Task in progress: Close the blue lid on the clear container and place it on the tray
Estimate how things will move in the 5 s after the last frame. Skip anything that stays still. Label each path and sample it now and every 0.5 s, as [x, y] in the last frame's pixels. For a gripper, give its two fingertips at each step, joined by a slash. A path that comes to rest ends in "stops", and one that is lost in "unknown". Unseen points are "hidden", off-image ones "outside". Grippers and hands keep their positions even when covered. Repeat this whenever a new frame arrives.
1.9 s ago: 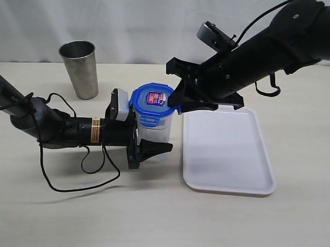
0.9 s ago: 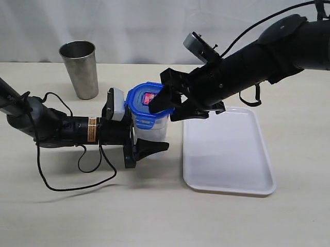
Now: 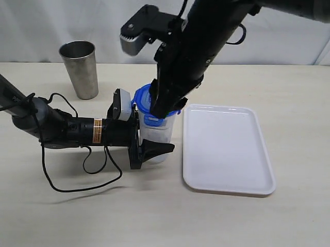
clear plastic container: [156, 130] [156, 130] [156, 129] [155, 126] [155, 125] [156, 123] [157, 122] [158, 121] [158, 120] stops
blue snap lid: [157, 101] [157, 103] [156, 101] [155, 99] [155, 98] [162, 99] [167, 100] [170, 100] [170, 98] [169, 98] [168, 94]
robot's left gripper: [169, 124]/[174, 148] [169, 124]/[174, 148] [168, 123]/[174, 147] [167, 120]/[174, 143] [166, 119]/[173, 141] [166, 118]/[173, 141] [163, 120]/[168, 143] [163, 119]/[168, 143] [162, 118]/[168, 142] [162, 118]/[168, 142] [161, 117]/[168, 140]
robot's right gripper: [156, 107]/[168, 88] [159, 119]/[167, 94] [154, 116]/[159, 96] [156, 118]/[158, 100] [156, 116]/[157, 98] [163, 114]/[168, 95] [174, 118]/[180, 100] [139, 72]/[157, 63] [144, 80]/[163, 75] [150, 88]/[168, 80] [150, 94]/[164, 85]

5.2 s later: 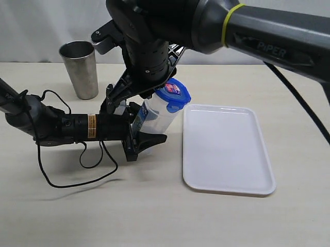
clear plastic container: [157, 118] [157, 119] [156, 125] [155, 132] [155, 132] [154, 130] [153, 128] [153, 116] [167, 104] [190, 101] [197, 104]
blue snap lid: [168, 93] [169, 94] [168, 112] [167, 130] [166, 133] [164, 127] [161, 122] [161, 101] [182, 92] [212, 105] [217, 119]
robot's left gripper: [161, 117]/[168, 139] [161, 117]/[167, 140] [164, 117]/[166, 145] [166, 118]/[165, 147] [166, 118]/[165, 148] [166, 120]/[164, 150] [164, 118]/[164, 149] [160, 111]/[165, 137] [168, 108]/[173, 134] [180, 66]/[173, 95] [192, 64]/[173, 85]
robot's right gripper: [149, 95]/[162, 86] [151, 95]/[161, 86] [141, 83]/[154, 60] [172, 106]/[175, 82] [167, 119]/[170, 100] [169, 131]/[172, 115] [164, 122]/[168, 109] [181, 59]/[189, 48] outside outside outside

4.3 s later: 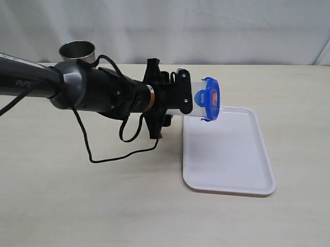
clear plastic container: [187, 99] [194, 103] [202, 107] [209, 110] [222, 115] [257, 121] [263, 94] [246, 120] [239, 128] [237, 130] [236, 130]
blue snap lid: [210, 99] [215, 113] [220, 127] [224, 141] [242, 139] [281, 116] [276, 59] [255, 91] [246, 101] [245, 103] [244, 103]
robot's left gripper: [170, 89]/[171, 117] [191, 63]/[175, 87] [214, 77]/[193, 98] [219, 88]/[193, 102] [224, 92]/[204, 114] [244, 110]/[243, 142] [266, 94]/[279, 119] [247, 124]/[260, 146] [243, 128]/[256, 151] [239, 129]/[252, 151] [237, 126]/[253, 150]

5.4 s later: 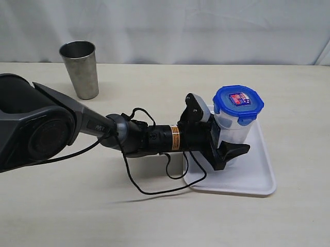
robot's left gripper: [234, 124]/[250, 148] [230, 124]/[250, 155] [228, 129]/[244, 162] [229, 127]/[242, 161] [216, 121]/[227, 154] [206, 115]/[215, 146] [195, 107]/[199, 138] [185, 74]/[197, 103] [193, 30]/[205, 59] outside/[84, 4] [20, 19]/[55, 60]

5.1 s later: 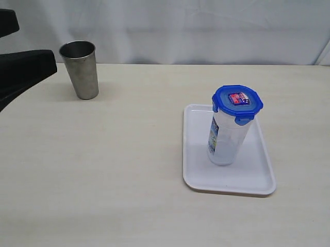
robot's left gripper: [21, 20]/[55, 61] [22, 20]/[56, 63] [22, 20]/[56, 63] outside/[17, 28] outside outside outside outside outside stops

